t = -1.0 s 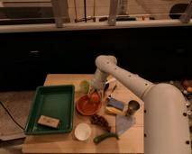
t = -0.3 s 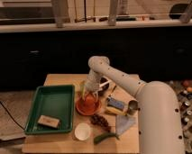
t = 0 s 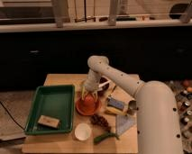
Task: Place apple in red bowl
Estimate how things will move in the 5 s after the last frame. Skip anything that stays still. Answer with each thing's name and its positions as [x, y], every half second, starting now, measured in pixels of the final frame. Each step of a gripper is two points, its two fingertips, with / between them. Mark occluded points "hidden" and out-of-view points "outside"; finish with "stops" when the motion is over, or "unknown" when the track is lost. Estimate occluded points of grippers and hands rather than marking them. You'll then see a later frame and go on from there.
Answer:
red apple: [89, 100] [87, 99] [87, 102] [86, 104] [86, 105] stops
robot's right gripper: [91, 103]/[77, 100] [94, 102]/[75, 99] [94, 101]/[75, 98] [94, 99]/[75, 97] stops

